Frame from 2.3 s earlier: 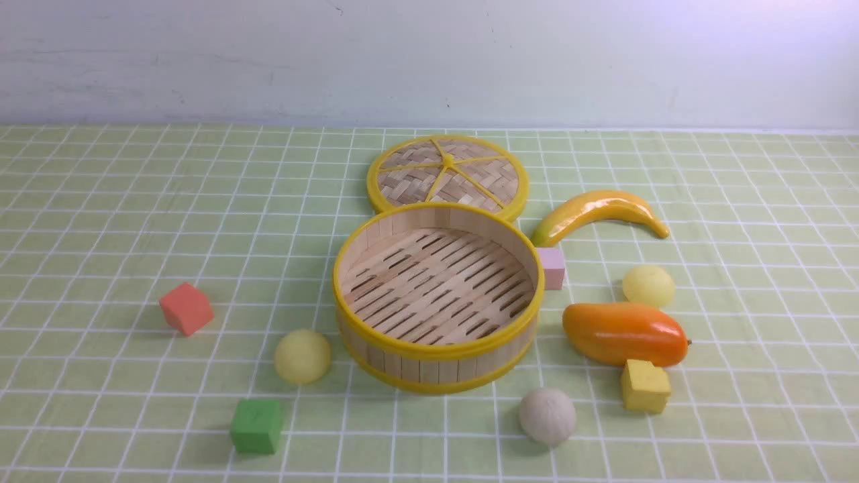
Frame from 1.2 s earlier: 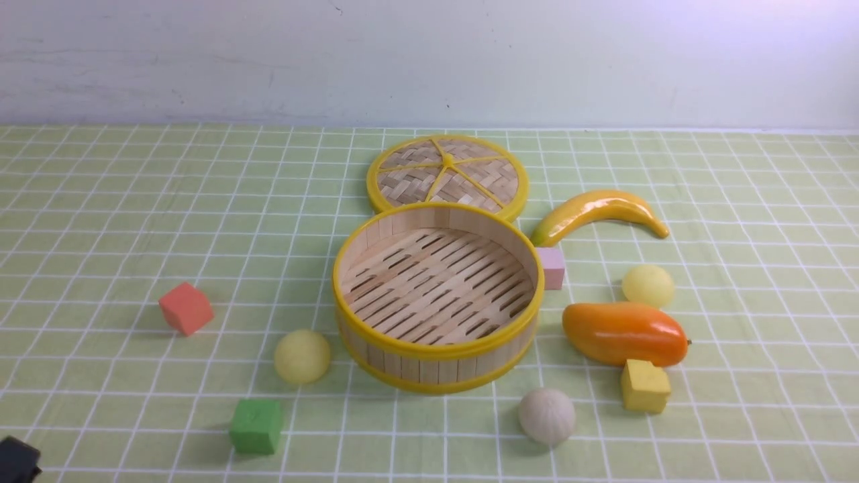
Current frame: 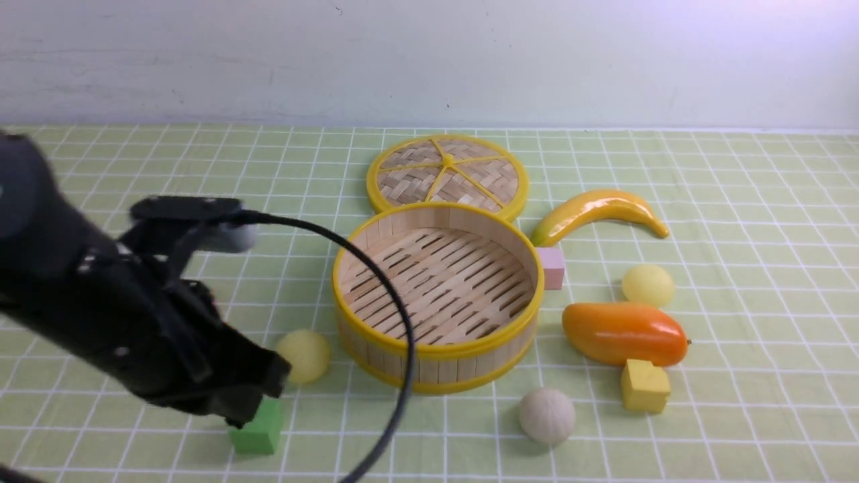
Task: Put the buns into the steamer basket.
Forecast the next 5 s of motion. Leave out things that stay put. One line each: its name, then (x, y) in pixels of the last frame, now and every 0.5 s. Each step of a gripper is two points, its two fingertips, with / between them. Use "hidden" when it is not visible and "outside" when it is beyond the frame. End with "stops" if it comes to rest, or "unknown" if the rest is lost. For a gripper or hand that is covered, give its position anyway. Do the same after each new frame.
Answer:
yellow bun: (303, 357) (302, 358) (301, 358) (299, 358) (305, 288) (388, 295) stops
robot's left gripper: (251, 401)/(251, 401) (317, 334)/(322, 336) (314, 337)/(335, 348) (316, 345)/(331, 353) (320, 280)/(320, 280) (401, 279)/(406, 281) (366, 210)/(385, 213) (203, 303)/(203, 303) (103, 419)/(103, 419) (131, 468)/(131, 468) (131, 469)/(131, 469)
robot's right gripper: outside outside outside outside outside outside outside outside outside outside (698, 425)/(726, 424)

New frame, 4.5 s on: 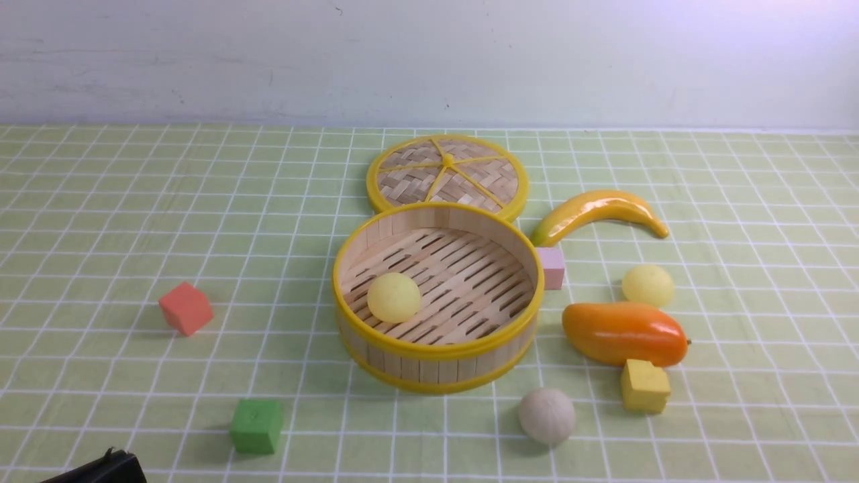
white bun: (548, 416) (548, 416) (548, 416) (548, 416) (548, 419) (549, 417) (512, 363) (476, 309) (466, 298) stops
robot's right gripper: outside (698, 425)/(726, 424) (549, 389)/(573, 379) (532, 405)/(557, 396) (531, 413)/(554, 403) (543, 406)/(545, 406) (481, 249)/(484, 248) (454, 295)/(471, 289) (606, 213)/(648, 203) (651, 269)/(681, 269) (633, 277)/(660, 277)

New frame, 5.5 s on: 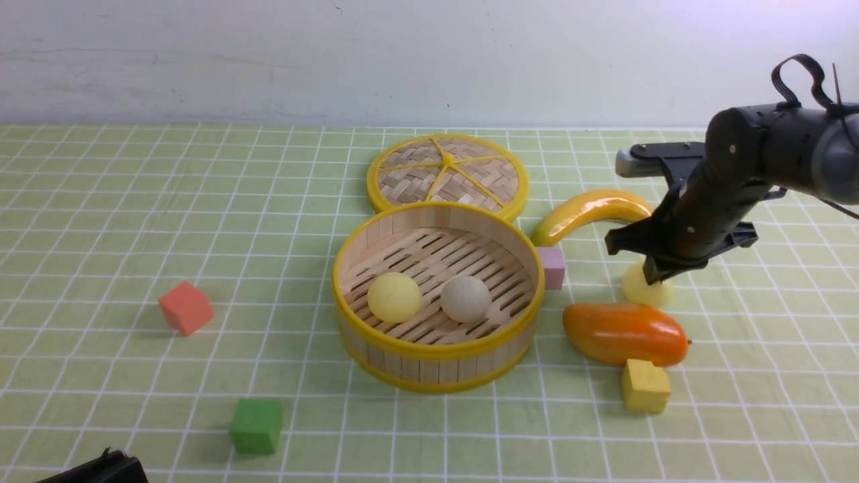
yellow bun: (647, 284) (486, 235) (440, 252) stops
robot's left gripper: (126, 467)/(135, 472) (126, 467)/(136, 472) (125, 466)/(137, 472) (124, 466)/(138, 473) (123, 466)/(139, 473) (123, 465)/(140, 474) (123, 465)/(140, 474) (123, 465)/(140, 474) (101, 438)/(121, 450) outside outside
robot's right gripper: (647, 276)/(648, 275) (482, 207)/(484, 206) (433, 242)/(449, 238) (510, 197)/(540, 188) (763, 408)/(763, 408) outside outside outside stops

